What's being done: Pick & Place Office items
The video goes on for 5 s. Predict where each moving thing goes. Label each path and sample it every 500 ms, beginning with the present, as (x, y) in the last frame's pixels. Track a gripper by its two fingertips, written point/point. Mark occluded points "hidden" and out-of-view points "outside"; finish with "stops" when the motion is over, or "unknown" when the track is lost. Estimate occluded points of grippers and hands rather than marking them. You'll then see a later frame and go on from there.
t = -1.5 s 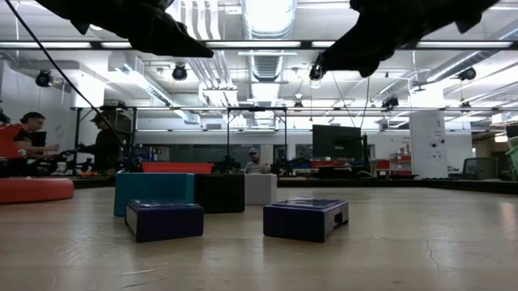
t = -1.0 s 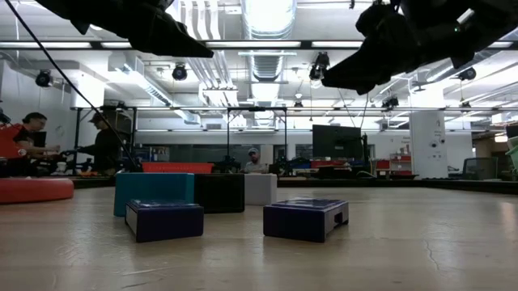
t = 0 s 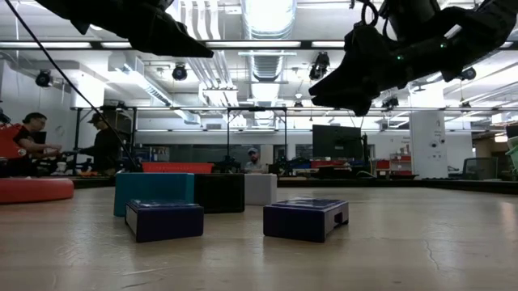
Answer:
robot's left gripper: (214, 56)/(211, 55) (214, 56)/(211, 55) (213, 57)/(210, 57) (213, 57)/(210, 57) (213, 57)/(210, 57) (213, 58)/(210, 57) (211, 96)/(208, 91) (222, 128)/(221, 123) (243, 131)/(241, 124) (246, 155)/(231, 149) (249, 186)/(236, 182)
robot's right gripper: (310, 94)/(312, 103) (307, 94)/(308, 101) (337, 70)/(334, 74) (335, 80)/(329, 86) (330, 69)/(324, 76) stops

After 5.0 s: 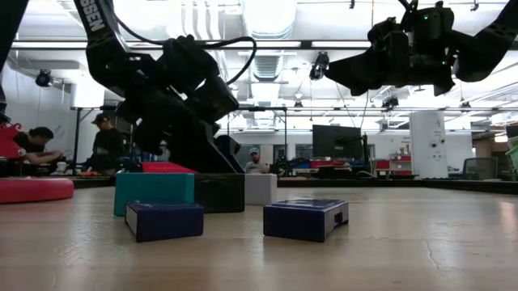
white box: (259, 189) (263, 175) (267, 160) (262, 146) (220, 133) hidden hidden hidden hidden hidden hidden
robot's left gripper: (249, 186)/(236, 182) (248, 185)/(242, 184) (249, 184)/(246, 184) (255, 139)/(257, 137) (214, 129)/(217, 129) (193, 137)/(197, 137) (177, 152)/(180, 152) (166, 169)/(169, 169) (166, 171)/(172, 170) (180, 152)/(185, 151) (207, 133)/(205, 129)

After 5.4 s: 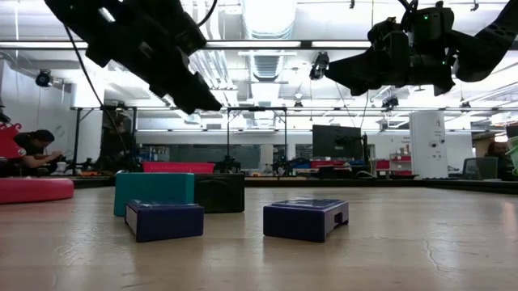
robot's left gripper: (220, 109)/(214, 102) (212, 120)/(205, 108) (209, 151)/(196, 138) (221, 171)/(208, 159) (224, 168)/(214, 158) (224, 174)/(217, 165) (227, 163)/(220, 151) (222, 175)/(220, 165) (217, 179)/(213, 169) (213, 184)/(208, 175) (208, 189)/(202, 181)

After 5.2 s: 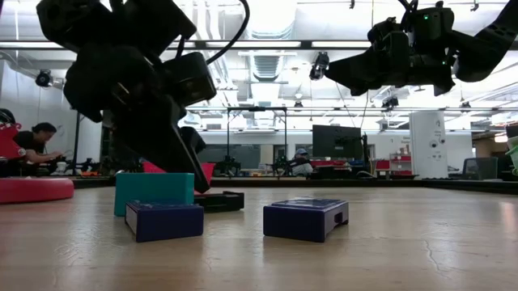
black box: (215, 202) (215, 202) (215, 202) (208, 199) (200, 196) (193, 193) stops
robot's left gripper: (205, 190)/(195, 183) (209, 179)/(193, 173) (202, 196)/(192, 184) (212, 197)/(207, 187) (196, 190)/(192, 186) (204, 160)/(204, 162) (195, 163)/(201, 156) (189, 170)/(195, 164) (181, 180)/(191, 173) (180, 196)/(189, 191) (181, 196)/(190, 190)

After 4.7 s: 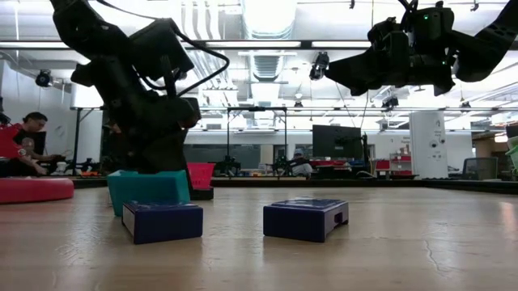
black box: (191, 194) (192, 194) (193, 194) (197, 194) (198, 194) (198, 194) (198, 194) (199, 194) (199, 194) (199, 188) (200, 156)
robot's left gripper: (179, 196)/(188, 191) (182, 195)/(191, 190) (183, 194)/(190, 190) (186, 193)/(190, 190) (192, 187)/(197, 183) (198, 183)/(204, 176) (194, 194)/(197, 192) (194, 197)/(199, 195) (195, 197)/(198, 196) (196, 196)/(198, 196) (215, 157)/(220, 155)

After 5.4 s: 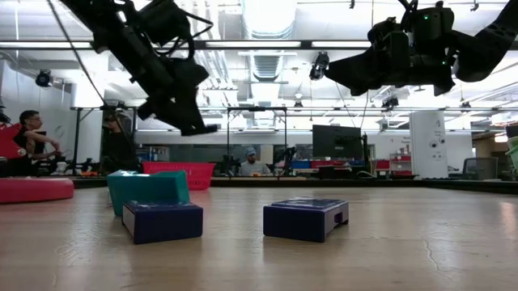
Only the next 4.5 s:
robot's left gripper: (196, 133)/(204, 130) (172, 141)/(181, 139) (162, 168)/(171, 167) (164, 170)/(175, 168) (167, 165)/(181, 163) (192, 143)/(198, 139) (186, 134)/(173, 125) (158, 145)/(139, 129) (134, 180)/(114, 170) (138, 191)/(120, 183)

